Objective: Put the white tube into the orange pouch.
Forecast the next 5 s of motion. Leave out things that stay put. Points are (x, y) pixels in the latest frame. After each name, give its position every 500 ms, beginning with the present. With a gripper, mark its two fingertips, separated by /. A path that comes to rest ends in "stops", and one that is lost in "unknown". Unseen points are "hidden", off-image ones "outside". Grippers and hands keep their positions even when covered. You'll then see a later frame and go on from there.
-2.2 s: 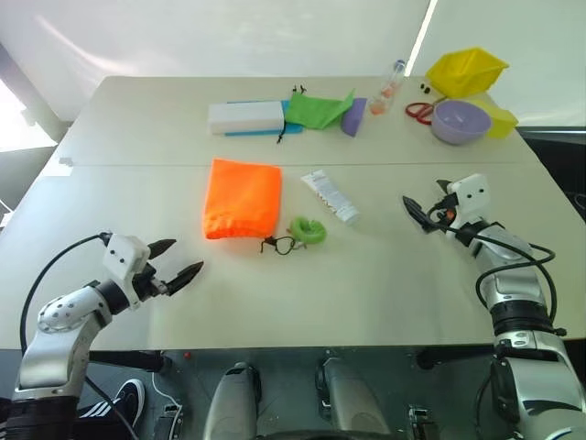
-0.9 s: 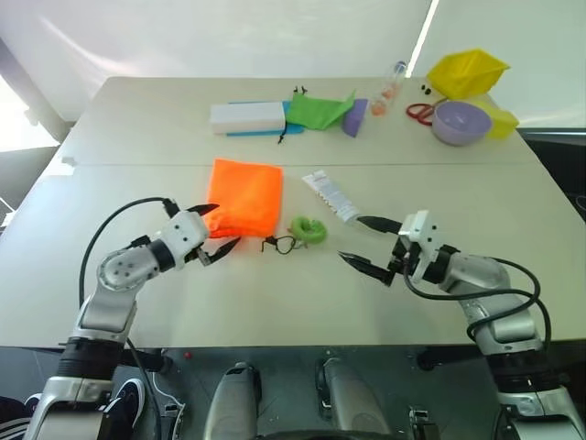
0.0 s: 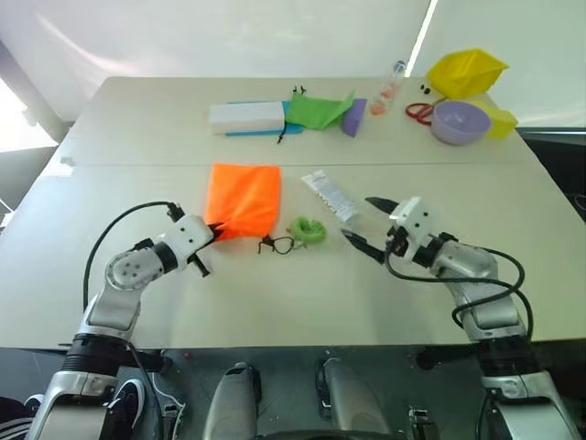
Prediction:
orange drawstring pouch: (243, 201) (244, 202) (244, 202) (245, 201) (246, 199) (247, 198) (251, 195) (254, 189) (252, 191) (251, 194) (250, 195)
white tube: (331, 196) (331, 196) (333, 195) (306, 243) (288, 254) (280, 243) (279, 240) (279, 227) (277, 221) (270, 216) (255, 206)
left gripper: (224, 223)/(225, 230) (227, 222)/(227, 230) (227, 222)/(227, 230) (231, 221)/(233, 228) (235, 218)/(239, 224) (241, 216)/(245, 222) (248, 217)/(253, 223) (250, 220)/(254, 224) (249, 222)/(253, 225) stops
right gripper: (364, 198)/(341, 229) (358, 199)/(331, 216) (353, 206)/(338, 216) (337, 249)/(323, 268) (318, 256)/(302, 277) (304, 246)/(288, 264) (301, 245)/(284, 262) (297, 235)/(281, 247) (295, 229)/(279, 241) (288, 224)/(273, 236) (273, 213)/(260, 224)

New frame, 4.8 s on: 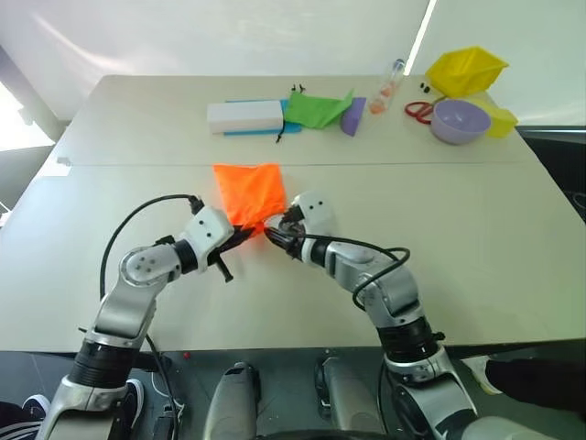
orange drawstring pouch: (251, 195) (246, 195) (241, 195) (240, 199) (239, 204) (238, 204) (238, 204) (241, 205) (244, 208) (246, 208) (250, 208)
white tube: (259, 209) (253, 204) hidden hidden (239, 211) (238, 211) (238, 211) (240, 211) hidden hidden hidden
green plush ring keychain: hidden hidden hidden hidden (299, 230) (298, 227) (297, 225) (314, 215) (325, 213) (335, 212) (349, 219)
left gripper: (251, 225)/(255, 228) (251, 225)/(256, 228) (247, 226)/(251, 230) (238, 231)/(243, 235) (230, 236)/(234, 239) (224, 236)/(229, 240) (224, 236)/(229, 239) (224, 237)/(229, 242) (222, 234)/(233, 251) (227, 195)/(241, 222) (282, 201)/(289, 227)
right gripper: (278, 218)/(264, 229) (268, 209)/(256, 222) (269, 207)/(256, 226) (282, 211)/(265, 234) (295, 215)/(274, 242) (301, 214)/(280, 236) (299, 223)/(282, 237) (309, 219)/(304, 223) (319, 218)/(313, 222) (329, 217)/(323, 220) (342, 225)/(338, 228)

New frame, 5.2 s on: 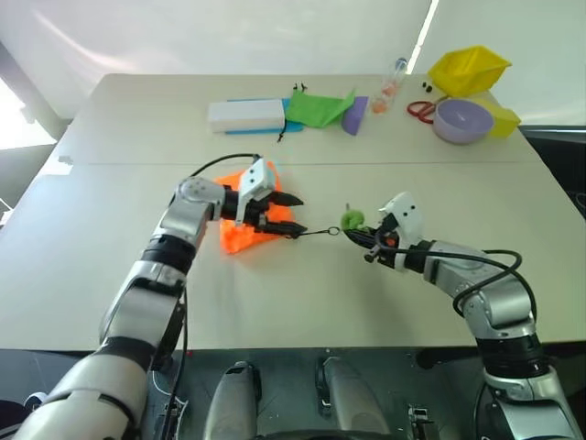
green plush ring keychain: (354, 222) (357, 221) (359, 220) (359, 219) (358, 217) (356, 215) (356, 214) (364, 208) (385, 192) (391, 194) (387, 211)
left gripper: (304, 203)/(308, 229) (306, 219)/(307, 243) (304, 229)/(304, 251) (303, 232)/(304, 250) (304, 234)/(304, 248) (305, 237)/(306, 245) (304, 237)/(304, 243) (299, 237)/(299, 243) (284, 235)/(284, 243) (278, 231)/(277, 248) (277, 191)/(282, 219)
right gripper: (348, 228)/(343, 231) (351, 228)/(346, 230) (353, 227)/(348, 229) (353, 225)/(348, 228) (352, 223)/(347, 226) (349, 221)/(345, 223) (351, 220)/(346, 223) (358, 213)/(353, 216) (379, 197)/(374, 200) (386, 197)/(377, 202) (385, 201)/(364, 217)

